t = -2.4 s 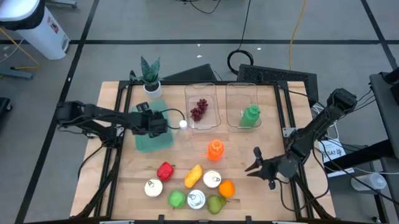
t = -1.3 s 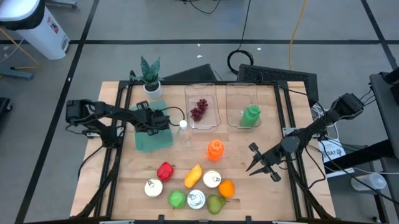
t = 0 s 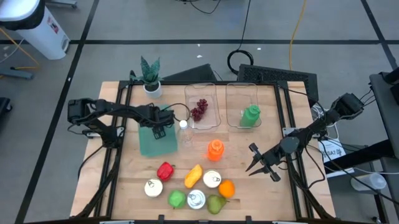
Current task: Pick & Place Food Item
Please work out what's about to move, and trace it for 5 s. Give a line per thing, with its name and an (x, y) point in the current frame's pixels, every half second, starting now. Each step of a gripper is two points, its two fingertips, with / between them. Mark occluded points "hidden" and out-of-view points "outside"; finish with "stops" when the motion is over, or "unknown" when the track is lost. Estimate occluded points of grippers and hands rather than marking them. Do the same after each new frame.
robot's left gripper: (155, 117)/(158, 126) (150, 117)/(154, 126) (151, 123)/(154, 132) (149, 125)/(152, 134) (154, 124)/(157, 134) (153, 127)/(156, 137) (142, 119)/(145, 125) (167, 134)/(167, 137) (166, 137)/(166, 139) (161, 140)/(161, 142) (161, 140)/(161, 142)

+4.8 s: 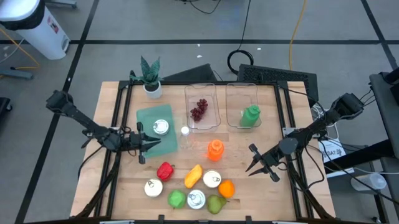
clear bottle with white cap: (186, 139) (186, 139) (186, 139) (186, 139) (186, 139) (186, 139) (187, 139) (188, 137) (189, 128) (208, 107) (231, 83)
robot's left gripper: (161, 140)/(161, 142) (161, 140)/(161, 142) (160, 136)/(160, 140) (174, 122)/(179, 140) (182, 117)/(185, 136) (188, 119)/(190, 137) (191, 121)/(191, 138) (192, 126)/(192, 133) (193, 117)/(194, 124) (208, 89)/(210, 96) (233, 68)/(235, 74)
robot's right gripper: (248, 175)/(246, 172) (240, 174)/(240, 173) stops

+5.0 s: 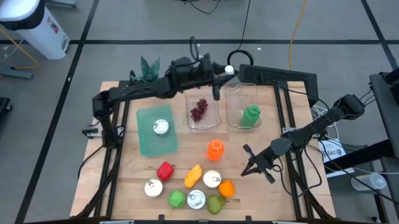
clear bottle with white cap: (231, 83) (234, 87) (234, 90) (234, 86) (241, 89) (240, 87) (240, 88) (240, 91) (238, 94) stops
robot's left gripper: (233, 68)/(235, 74) (236, 71)/(238, 76) (236, 75)/(239, 79) (237, 70)/(239, 75) (246, 74)/(248, 79) (245, 73)/(247, 78) (244, 74)/(247, 78) (243, 79)/(246, 84) (241, 80)/(247, 89) (238, 79)/(246, 93) (231, 82)/(237, 98)
robot's right gripper: (241, 176)/(241, 176) (243, 178)/(243, 178) (243, 178)/(243, 177) (246, 183)/(246, 183) stops

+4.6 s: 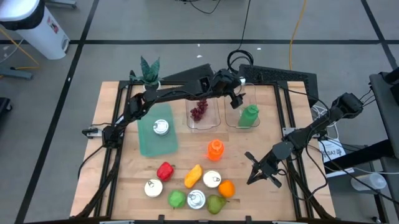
robot's left gripper: (237, 78)/(245, 93) (228, 82)/(234, 97) (191, 79)/(198, 95) (158, 105)/(161, 111) (156, 113)/(157, 115) (162, 119)/(162, 121) (163, 126)/(164, 128) stops
robot's right gripper: (248, 184)/(247, 184) (248, 184)/(247, 184) (248, 184)/(247, 184) (248, 184)/(247, 184) (245, 180)/(245, 180) (242, 178)/(242, 178) (239, 174)/(239, 174) (216, 164)/(215, 164) (200, 186)/(192, 175) (194, 184)/(185, 170) (195, 183)/(186, 170)

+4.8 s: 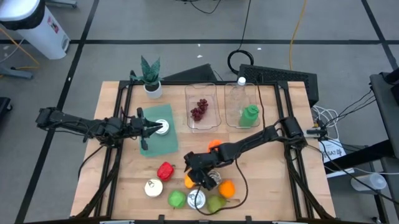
yellow mango: (193, 176) (193, 174) (193, 171) (194, 170) (216, 152) (249, 140) (261, 137) (250, 137) (229, 126) (238, 93) (237, 53)
can with pale gold lid: (213, 179) (217, 177) (221, 176) stops
robot's right gripper: (194, 185)/(185, 172) (195, 181)/(187, 168) (191, 179)/(186, 171) (187, 181)/(181, 173) (214, 162)/(208, 150) (256, 141)/(252, 130) (258, 143)/(255, 133) (255, 142)/(253, 131) (215, 129)/(216, 118) (240, 93)/(241, 82) (234, 55)/(232, 46)

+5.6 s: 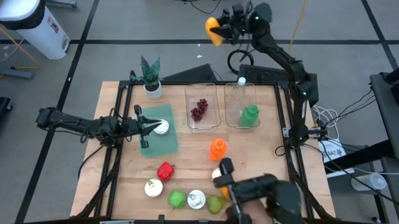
yellow mango: (214, 31) (206, 45) (223, 62) (240, 80) (257, 97) (248, 105) (235, 115) (220, 116) (217, 113) stops
robot's left gripper: (161, 121)/(162, 123) (161, 121)/(162, 123) (162, 121)/(162, 124) (161, 121)/(162, 123) (161, 119)/(162, 122) (163, 119)/(163, 122) (171, 109)/(172, 111) (171, 110)/(172, 112) (181, 109)/(182, 116) (205, 98)/(208, 115) (217, 100)/(218, 120)
robot's right gripper: (212, 30)/(209, 24) (204, 43)/(201, 38) (241, 39)/(236, 30) (261, 74)/(260, 63) (257, 101)/(255, 90) (243, 109)/(243, 98) (232, 118)/(232, 108) (214, 120)/(215, 110) (213, 118)/(212, 108) stops

